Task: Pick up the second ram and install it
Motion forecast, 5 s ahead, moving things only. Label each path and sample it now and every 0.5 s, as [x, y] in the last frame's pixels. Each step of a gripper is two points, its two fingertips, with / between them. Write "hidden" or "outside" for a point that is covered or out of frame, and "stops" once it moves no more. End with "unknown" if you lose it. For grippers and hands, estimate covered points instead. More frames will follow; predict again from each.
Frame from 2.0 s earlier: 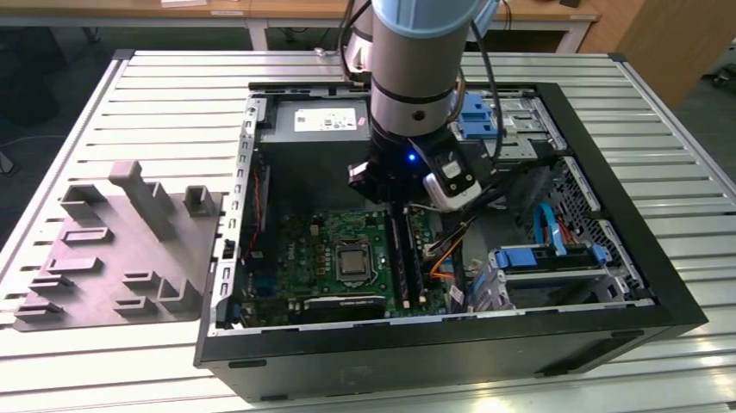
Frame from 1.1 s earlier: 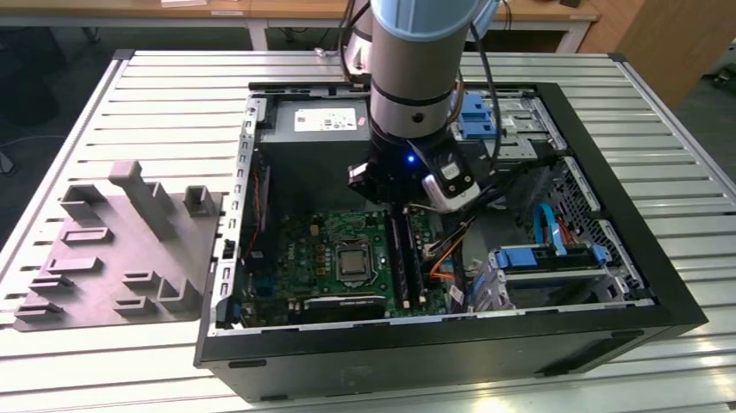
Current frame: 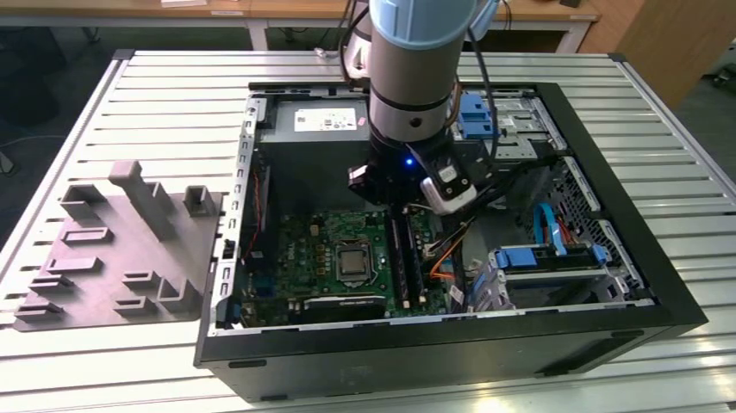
gripper: [398, 219]/[398, 219] [398, 220]/[398, 220] [398, 220]/[397, 220] [398, 220]/[397, 220] [398, 219]/[398, 219] [398, 215]/[398, 215] [399, 213]/[399, 213] [399, 217]/[399, 217] [401, 227]/[401, 227] [403, 237]/[403, 237] [404, 246]/[404, 246]

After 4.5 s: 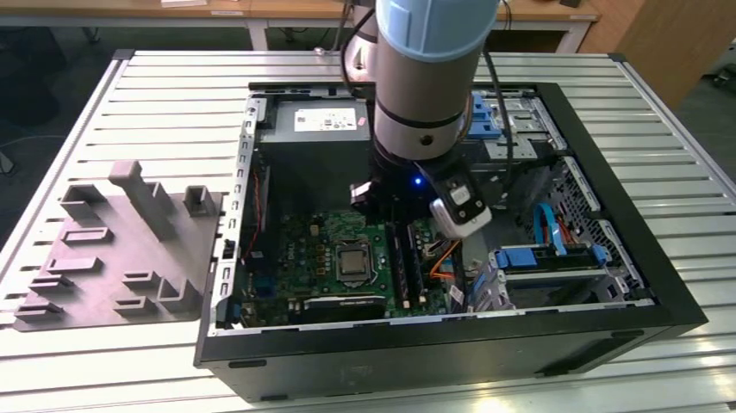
gripper: [403, 237]/[403, 237] [404, 246]/[404, 246] [405, 254]/[405, 254] [407, 261]/[406, 261] [406, 265]/[406, 265] [407, 268]/[406, 268] stops

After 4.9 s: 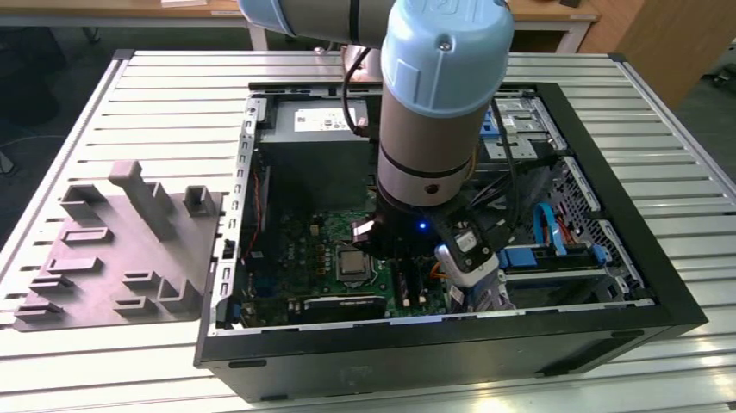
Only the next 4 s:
gripper: [406, 272]/[406, 272] [406, 272]/[406, 272] [406, 272]/[406, 272] [406, 271]/[406, 271] [407, 265]/[407, 265] [409, 259]/[409, 259] [409, 257]/[409, 257] [408, 251]/[408, 251] [407, 242]/[407, 242]

